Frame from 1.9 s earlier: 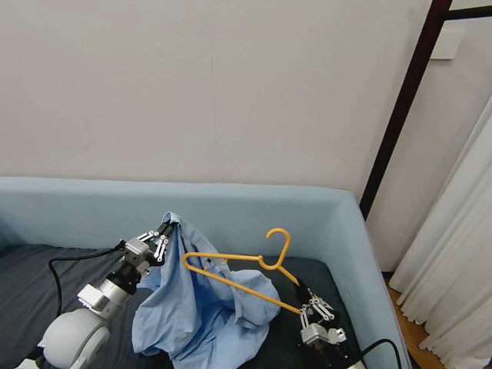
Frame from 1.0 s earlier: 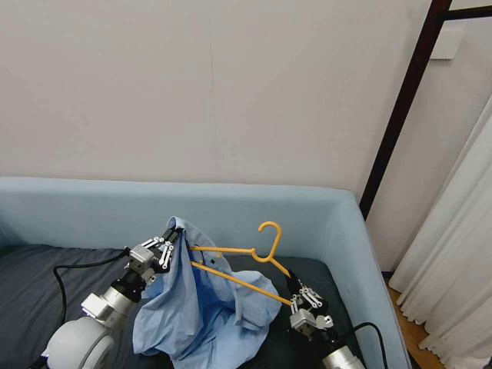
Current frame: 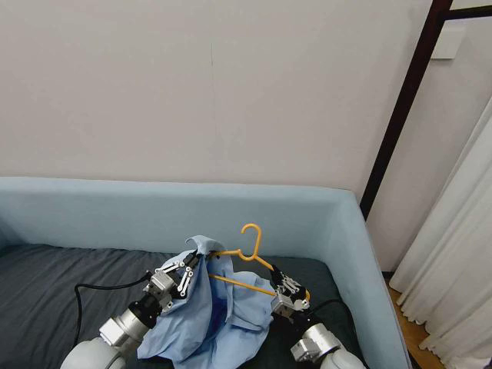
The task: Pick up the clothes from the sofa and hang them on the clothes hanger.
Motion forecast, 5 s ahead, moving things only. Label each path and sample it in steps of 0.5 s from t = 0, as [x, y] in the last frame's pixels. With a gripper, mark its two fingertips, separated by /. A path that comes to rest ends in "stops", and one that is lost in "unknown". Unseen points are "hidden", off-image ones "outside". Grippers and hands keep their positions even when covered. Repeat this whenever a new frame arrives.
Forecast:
light blue shirt: [209, 314] [208, 314] [202, 307] [194, 295] [192, 294] [190, 299] [189, 303] [191, 304] stops
orange clothes hanger: [241, 264] [234, 261] [226, 254] [222, 245] [222, 243] [220, 245] [218, 246] [220, 247] [222, 246] [222, 242] [221, 238]
robot's left gripper: [201, 249]/[201, 249] [205, 253]/[205, 253] [204, 255]/[204, 255] [210, 260]/[210, 261] [195, 250]/[212, 263] [159, 224]/[189, 248] [157, 217]/[172, 246] [178, 228]/[185, 256] [188, 241]/[190, 255] [195, 247]/[196, 249] [195, 246]/[196, 248]
robot's right gripper: [274, 268]/[273, 270] [258, 258]/[257, 259] [254, 253]/[253, 254] [255, 250]/[254, 251] [260, 232]/[258, 233] [257, 236]/[256, 237] [248, 245]/[247, 246] [251, 247]/[250, 248] [253, 244]/[252, 246] [255, 241]/[254, 242] [263, 239]/[253, 246]

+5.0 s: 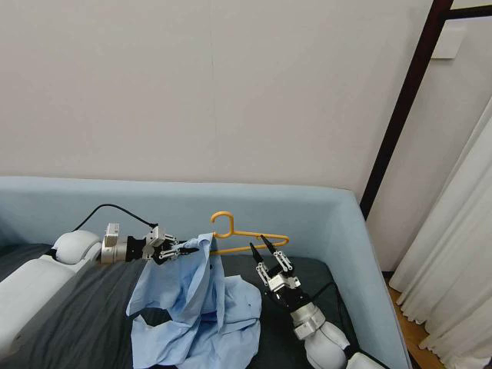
light blue shirt: [193, 307] [193, 304] [193, 302] [194, 302] [194, 303] [194, 301] [203, 293] [213, 284] [215, 278] [211, 276] [211, 277]
orange clothes hanger: [221, 238] [218, 229] [216, 222] [218, 222] [218, 223] [216, 221] [217, 212] [221, 214] [218, 218] [208, 214] [208, 217]
robot's left gripper: [195, 246]/[196, 248] [194, 234]/[194, 236] [191, 232]/[192, 234] [194, 233]/[195, 235] [193, 235]/[194, 236] [193, 234]/[193, 235] [193, 226]/[193, 228] [197, 225]/[197, 227] [195, 230]/[195, 232] [183, 224]/[184, 226] [179, 221]/[180, 223]
robot's right gripper: [263, 239]/[253, 246] [255, 293]/[234, 318] [242, 310]/[218, 331] [241, 301]/[215, 315] [238, 306]/[223, 312] [238, 301]/[236, 302] [265, 250]/[265, 250] [296, 212]/[296, 212] [300, 195]/[300, 195] [294, 196]/[294, 196] [293, 197]/[293, 197]

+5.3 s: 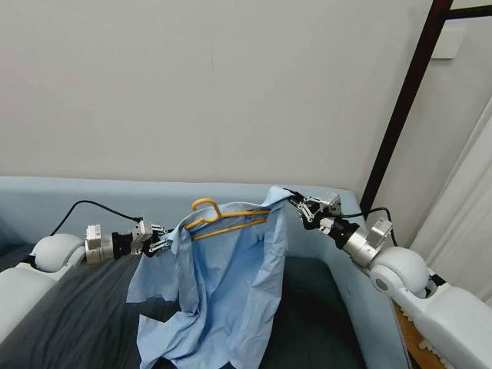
light blue shirt: [211, 278] [216, 276] [216, 272] [217, 269] [217, 265] [218, 249] [220, 234] [229, 257] [232, 267] [238, 272] [244, 274]
orange clothes hanger: [210, 221] [211, 222] [210, 213] [210, 205] [210, 196] [206, 183] [202, 171] [222, 203] [230, 218] [239, 223] [243, 225]
robot's left gripper: [185, 232]/[186, 234] [186, 234]/[186, 236] [194, 232]/[195, 233] [190, 224]/[191, 226] [185, 208]/[186, 210] [173, 158]/[174, 160] [175, 182]/[175, 184] [193, 207]/[193, 210] [202, 221]/[202, 224] [211, 222]/[211, 224] [211, 218]/[211, 222]
robot's right gripper: [286, 192]/[286, 192] [271, 190]/[271, 190] [254, 239]/[254, 239] [246, 254]/[239, 263] [252, 283]/[242, 318] [286, 218]/[272, 254] [298, 185]/[278, 217] [278, 199]/[268, 233] [272, 216]/[270, 245] [273, 235]/[273, 246] [281, 243]/[281, 246]

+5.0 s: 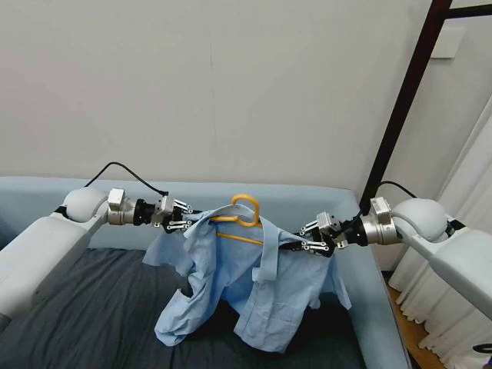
light blue shirt: [244, 274] [248, 259] [251, 234] [257, 226] [256, 232] [255, 232] [255, 229] [270, 218] [293, 203] [316, 187] [364, 170]
orange clothes hanger: [243, 225] [248, 206] [254, 170] [253, 165] [250, 172] [249, 171] [248, 165] [263, 149] [289, 126] [315, 103] [369, 85]
robot's left gripper: [211, 218]/[211, 222] [190, 186]/[195, 208] [172, 180]/[186, 207] [178, 190]/[204, 203] [184, 192]/[203, 201] [201, 194]/[205, 196] [213, 179]/[213, 179] [214, 189]/[214, 189] [203, 203]/[213, 207] [180, 235]/[206, 244] [180, 248]/[209, 255]
robot's right gripper: [281, 243]/[281, 246] [285, 222]/[285, 224] [292, 192]/[292, 194] [291, 186]/[290, 187] [287, 192]/[286, 194] [285, 191]/[285, 193] [281, 185]/[280, 187] [275, 181]/[274, 183] [287, 178]/[285, 179] [326, 143]/[324, 143] [397, 109]/[394, 109]

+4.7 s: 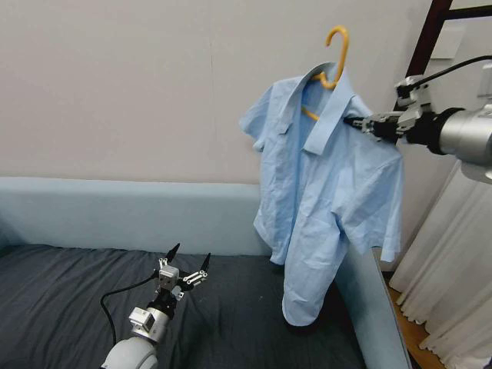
light blue shirt: [325, 181] [383, 169] [412, 169] [420, 158] [416, 149] [412, 149] [408, 152] stops
orange clothes hanger: [326, 94] [398, 80] [447, 72] [465, 54] [468, 41] [468, 44] [464, 51] [459, 57] [455, 61] stops
robot's left gripper: [179, 247]/[208, 255] [182, 246]/[210, 254] [182, 241]/[211, 248] [169, 238]/[199, 244] [167, 236]/[197, 241] [167, 233]/[197, 238] [169, 236]/[199, 241] [168, 239]/[198, 244] [156, 242]/[187, 238] [154, 257]/[187, 252] [163, 268]/[196, 263]
robot's right gripper: [357, 114]/[355, 115] [420, 106]/[416, 107] [472, 102]/[468, 103] [462, 79]/[459, 80] [466, 63]/[462, 63] [465, 74]/[461, 73] [459, 74]/[447, 73] [464, 36]/[423, 36] [360, 139]/[327, 146] [396, 241]/[360, 243] [420, 274]/[380, 270]

